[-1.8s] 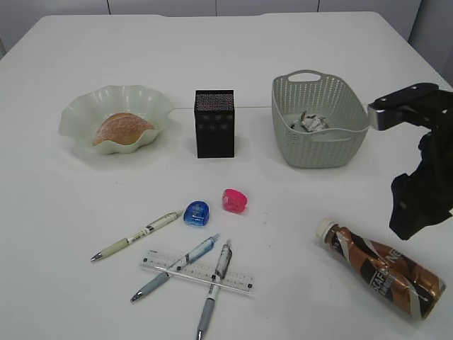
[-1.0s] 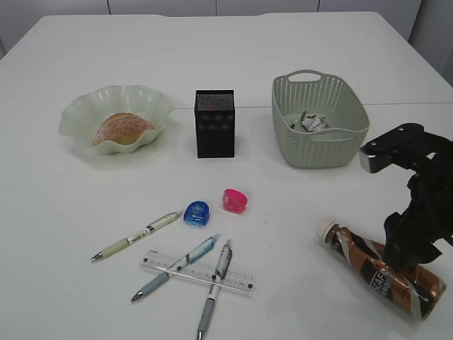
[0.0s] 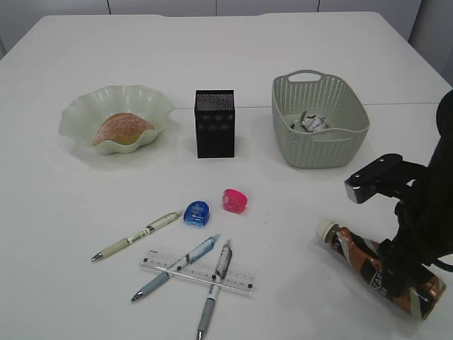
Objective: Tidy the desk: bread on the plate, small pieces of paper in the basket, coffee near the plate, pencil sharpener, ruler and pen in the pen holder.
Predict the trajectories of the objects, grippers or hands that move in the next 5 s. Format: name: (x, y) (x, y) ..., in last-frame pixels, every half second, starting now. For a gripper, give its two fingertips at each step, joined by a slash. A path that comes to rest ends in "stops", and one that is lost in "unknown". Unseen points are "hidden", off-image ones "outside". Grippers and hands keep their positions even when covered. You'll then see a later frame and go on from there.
brown Nescafe coffee bottle: (384, 271) (385, 270) (385, 269) (387, 269) (388, 269) (390, 269) (383, 260) (340, 182) (292, 107) (268, 63) (269, 44)
robot's right gripper: (392, 290)/(417, 262) (395, 299)/(419, 271) (392, 308)/(420, 276) (392, 316)/(420, 284) (399, 316)/(419, 291) (399, 308)/(419, 290) (395, 318)/(416, 302) (339, 233)/(358, 219) (276, 177)/(287, 158) (243, 131)/(249, 118) (237, 103)/(244, 96)

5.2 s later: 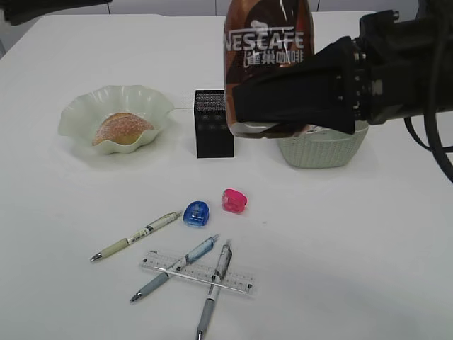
brown Nescafe coffee bottle: (269, 37) (269, 42) (270, 47) (270, 50) (269, 50) (269, 51) (269, 51) (269, 51) (270, 51) (272, 52) (273, 53)
robot's left gripper: outside outside (244, 5)/outside (272, 16)/outside (281, 10)/outside (296, 22)/outside (302, 15)/outside (302, 12)/outside (303, 9)/outside (306, 10)/outside (308, 11)/outside
robot's right gripper: (236, 99)/(243, 93) (237, 106)/(244, 98) (238, 113)/(245, 104) (239, 114)/(246, 104) (239, 114)/(246, 105) (239, 114)/(246, 105) (239, 115)/(246, 106) (239, 115)/(246, 106) (238, 114)/(246, 104) (235, 104)/(246, 98) (234, 99)/(247, 104)

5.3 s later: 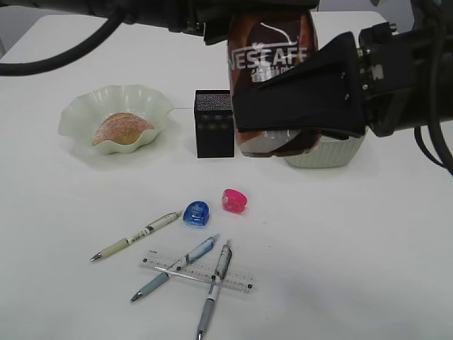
brown Nescafe coffee bottle: (273, 55) (258, 59) (220, 61) (149, 82) (114, 101) (87, 110) (60, 118) (42, 117) (34, 105) (26, 93) (29, 93)
robot's left gripper: (308, 11)/outside (291, 19)/outside (254, 25)/(261, 6) (187, 56)/(193, 45) (144, 91)/(153, 86) (141, 95)/(150, 91) (105, 116)/(118, 116) (48, 113)/(68, 113) (19, 95)/(42, 95) (31, 64)/(53, 64) (34, 64)/(56, 63)
robot's right gripper: (236, 113)/(251, 119) (236, 112)/(251, 118) (236, 111)/(250, 118) (244, 142)/(257, 139) (248, 147)/(264, 143) (354, 213)/(391, 206) (448, 205)/outside (448, 205)/outside (448, 204)/outside (445, 201)/outside (449, 196)/outside

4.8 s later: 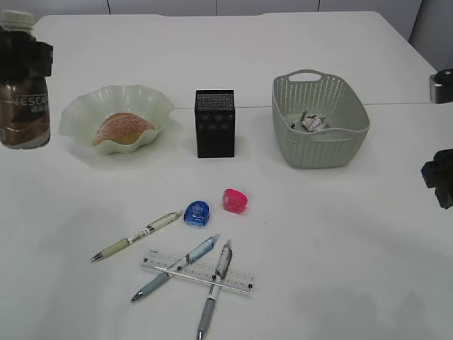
brown Nescafe coffee bottle: (21, 86) (42, 102) (56, 121) (63, 143) (72, 153) (75, 154) stops
robot's left gripper: (31, 69)/(53, 69) (45, 76)/(65, 76) (50, 100)/(69, 99) (62, 126)/(80, 124) (73, 137)/(91, 135) (74, 136)/(91, 134) (74, 134)/(98, 134) (66, 119)/(99, 120) (51, 101)/(87, 104) outside/(32, 96) outside
robot's right gripper: (444, 199)/outside (452, 192)/outside (450, 187)/outside (449, 186)/outside (449, 186)/outside (450, 186)/outside (450, 186)/outside (450, 186)/outside (451, 187)/outside outside (393, 151)/(442, 153)

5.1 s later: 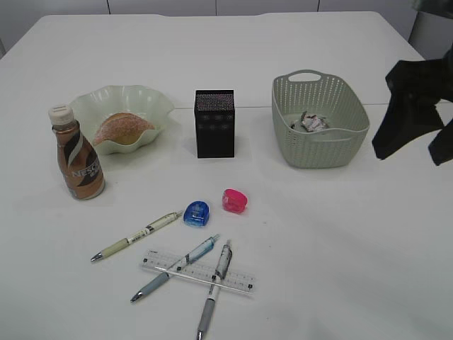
pink pencil sharpener: (234, 200) (234, 200) (234, 200) (234, 200) hidden hidden hidden hidden (236, 202) (231, 177) (222, 120)
robot's right gripper: (379, 150)/(427, 155) (305, 161)/(346, 160) (215, 162)/(245, 148) (228, 197)/(244, 173) (230, 198)/(241, 172) (228, 207)/(239, 181) (227, 214)/(238, 188) (226, 212)/(235, 190) (227, 204)/(232, 193) (227, 195)/(233, 189) (203, 111)/(212, 108)

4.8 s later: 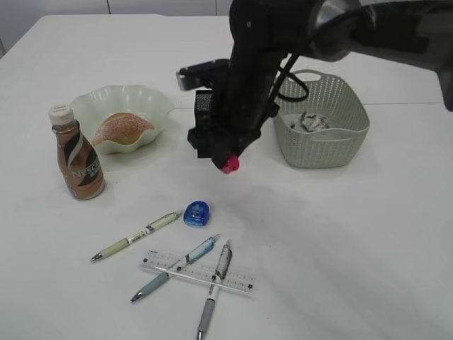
pink pencil sharpener: (228, 162) (215, 78) hidden hidden hidden hidden hidden hidden hidden hidden hidden
robot's right gripper: (219, 163)/(227, 159) (208, 70)/(217, 67) (213, 51)/(222, 49) (210, 74)/(218, 71) (211, 86)/(219, 83) (215, 95)/(231, 90) (218, 94)/(236, 89) (208, 55)/(228, 53) (177, 24)/(202, 30) (151, 83)/(179, 87) (185, 125)/(211, 126)

